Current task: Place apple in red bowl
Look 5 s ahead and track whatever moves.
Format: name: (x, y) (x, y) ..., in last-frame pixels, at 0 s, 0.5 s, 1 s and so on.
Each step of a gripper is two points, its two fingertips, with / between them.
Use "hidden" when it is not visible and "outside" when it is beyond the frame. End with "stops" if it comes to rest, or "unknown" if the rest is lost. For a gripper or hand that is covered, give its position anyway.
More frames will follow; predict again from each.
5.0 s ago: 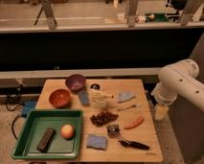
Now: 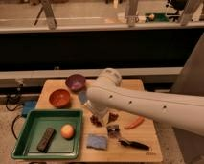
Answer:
robot's right gripper: (104, 124)/(83, 108) (96, 124)/(73, 110) (88, 125)/(64, 113) (81, 127)/(58, 116) (77, 129)/(54, 119) (77, 132)/(55, 121) (77, 134)/(55, 123) (77, 134)/(56, 123) (78, 134)/(57, 123) (79, 133)/(62, 116) (73, 132)/(58, 114)

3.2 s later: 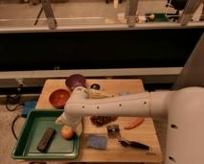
red-yellow apple: (68, 131) (68, 131) (68, 131) (68, 131) (67, 131) (67, 130) (68, 129) (68, 127) (68, 126) (68, 124) (68, 122)
robot's right gripper: (76, 134)/(55, 123) (77, 134)/(56, 123) (79, 133)/(59, 120) (79, 132)/(62, 115) (70, 132)/(56, 114) (70, 133)/(60, 114) (73, 136)/(65, 116) (73, 138)/(67, 117) (72, 139)/(66, 118) (71, 140)/(65, 119) (71, 140)/(67, 124)

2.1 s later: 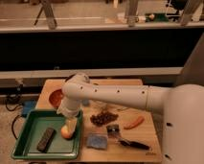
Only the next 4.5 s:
red-yellow apple: (67, 131) (67, 130) (68, 128) (68, 127) (68, 125) (68, 124) (68, 122) (68, 121) (68, 119) (68, 117)
robot's right gripper: (70, 132)/(57, 113) (71, 134)/(61, 115) (73, 137)/(66, 116) (72, 139)/(67, 117) (71, 139)/(66, 118) (72, 141)/(66, 120) (71, 139)/(67, 126) (71, 131)/(70, 129) (71, 126)/(70, 124) (70, 119)/(70, 117)

